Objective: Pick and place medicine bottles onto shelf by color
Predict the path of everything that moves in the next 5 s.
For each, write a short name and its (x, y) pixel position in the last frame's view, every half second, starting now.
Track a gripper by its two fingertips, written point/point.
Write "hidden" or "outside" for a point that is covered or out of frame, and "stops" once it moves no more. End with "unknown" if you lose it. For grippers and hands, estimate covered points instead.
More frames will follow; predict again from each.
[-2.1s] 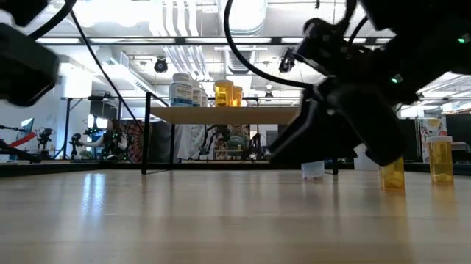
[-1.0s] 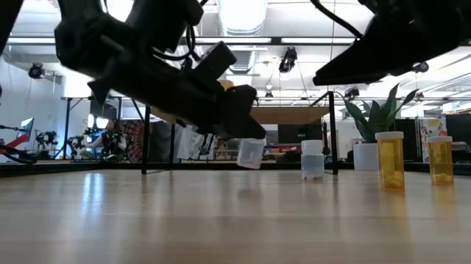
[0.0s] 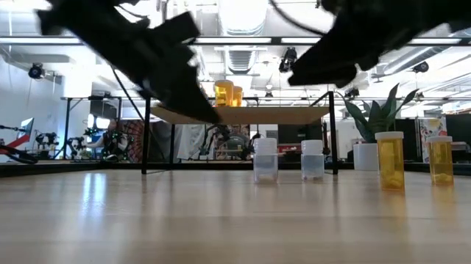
clear bottle with white cap and green label: (266, 161) (263, 162) (253, 169) (250, 170) (244, 167) (238, 164) (230, 159) (224, 154) (225, 140) (212, 87) (187, 12)
robot's left gripper: (206, 118)/(219, 121) (173, 143)/(188, 142) (174, 144)/(188, 143) (173, 145)/(186, 144) (185, 146)/(199, 148) (199, 137)/(208, 144) (211, 145)/(215, 152) (212, 146)/(215, 152) (216, 156)/(217, 159) (196, 136)/(199, 139) (176, 39)/(173, 31)
robot's right gripper: (286, 79)/(284, 89) (262, 134)/(261, 133) (250, 156)/(251, 151) (252, 157)/(250, 153) (243, 195)/(247, 186) (240, 185)/(240, 180) (238, 179)/(236, 174) (228, 173)/(227, 168) (226, 171)/(225, 165) (245, 175)/(244, 163) (191, 49)/(198, 60)

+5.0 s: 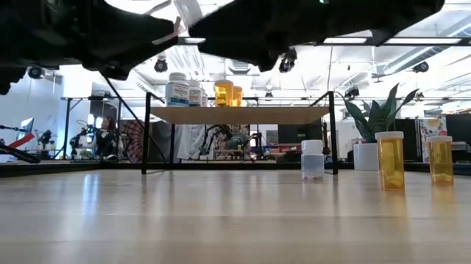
clear bottle with white cap and green label: (187, 12) (175, 17) (190, 23) (253, 48) (265, 92) (266, 102) stops
robot's left gripper: (176, 39)/(173, 31) (177, 33)/(172, 24) (178, 48)/(173, 41) (159, 142)/(161, 143) (167, 137)/(171, 135) (169, 135)/(174, 133) (169, 136)/(173, 134) (170, 132)/(173, 127) (163, 101)/(157, 75) (169, 90)/(166, 71) (187, 71)/(193, 55)
robot's right gripper: (191, 49)/(198, 60) (171, 11)/(175, 25) (178, 22)/(181, 31) (265, 59)/(269, 61) (272, 93)/(276, 95) (267, 104)/(271, 105) (267, 104)/(273, 105) (270, 79)/(277, 82) (287, 45)/(291, 52) (314, 61)/(307, 73) (274, 79)/(274, 89)

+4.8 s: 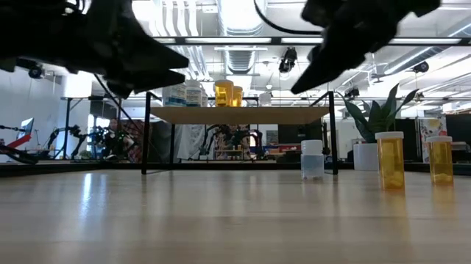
clear bottle with white cap: (312, 160) (312, 160) (312, 160) (312, 160) (312, 160) (302, 166) (299, 168) (296, 169) (276, 120) (261, 54) (262, 52)
robot's left gripper: (183, 80)/(186, 66) (193, 25)/outside outside outside (184, 35)/(186, 5) (187, 32)/(193, 4) (187, 33)/(193, 5) (187, 33)/(193, 5) (203, 47)/(209, 30) (232, 60)/(247, 30) (252, 64)/(265, 37)
robot's right gripper: (293, 91)/(288, 96) (277, 38)/(278, 55) (297, 27)/(292, 45) (316, 51)/(316, 68) (313, 130)/(312, 135) (301, 159)/(302, 159) (304, 159)/(295, 158) (306, 183)/(296, 181) (271, 126)/(270, 130) (260, 64)/(259, 71) (260, 63)/(258, 70)

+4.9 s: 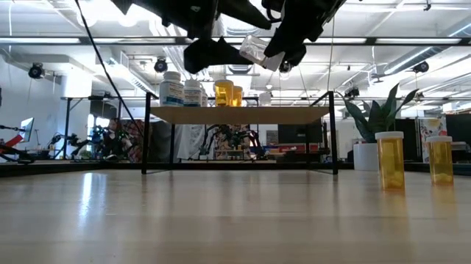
clear bottle with white cap: (262, 53) (262, 51) (263, 15) hidden hidden hidden (288, 42) (265, 97) (268, 101) (269, 105) (268, 106)
robot's left gripper: (251, 61)/(266, 30) (255, 56)/(262, 42) (252, 23)/(256, 9) outside outside outside (224, 68)/(237, 40) (205, 63)/(217, 33) (206, 61)/(218, 31) stops
robot's right gripper: (260, 63)/(258, 70) (261, 62)/(258, 70) (291, 49)/(286, 65) outside/(280, 1) outside outside (285, 44)/(288, 51) (262, 102)/(266, 103) (265, 108)/(271, 109) (266, 103)/(271, 104) (269, 86)/(273, 88)

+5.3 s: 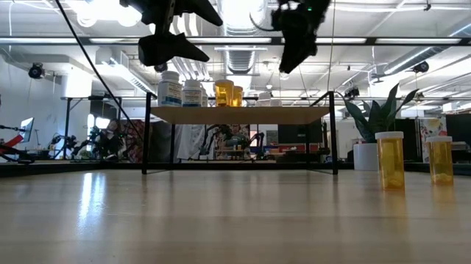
clear bottle with white cap: (268, 106) (268, 106) (267, 106) (266, 106) (272, 95) (287, 59) (285, 34) (280, 32) (280, 32) (278, 22) (277, 13)
robot's left gripper: (206, 59)/(218, 28) (210, 54)/(222, 23) (214, 48)/(226, 15) (219, 41)/(230, 6) (219, 42)/(230, 6) (233, 8)/outside (261, 15)/(266, 14) (266, 32)/(275, 34) (269, 30)/(273, 31) (261, 28)/(268, 25) (262, 7)/(270, 2)
robot's right gripper: (279, 73)/(282, 77) (276, 89)/(282, 93) (269, 105)/(277, 109) (265, 108)/(271, 110) (273, 94)/(276, 96) (298, 60)/(299, 66) (293, 32)/(291, 41) (286, 28)/(285, 38) (286, 28)/(285, 38) (297, 32)/(295, 54) (285, 3)/(285, 26)

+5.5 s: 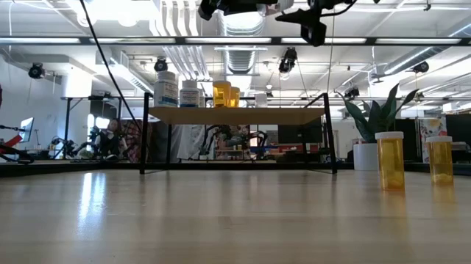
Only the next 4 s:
clear bottle with white cap: (275, 4) (275, 36) (268, 71) (261, 98) stops
robot's left gripper: (265, 5)/(272, 1) (259, 24)/(268, 19) (215, 49)/(227, 42) (210, 38)/(220, 27) (211, 40)/(220, 27) (212, 39)/(220, 25) stops
robot's right gripper: outside/(273, 21) (279, 15)/(281, 26) (261, 72)/(267, 75) (254, 100)/(259, 101) (253, 104)/(261, 104) (254, 87)/(263, 88) (310, 43)/(317, 49) (376, 79)/(390, 83) (366, 134)/(379, 134)

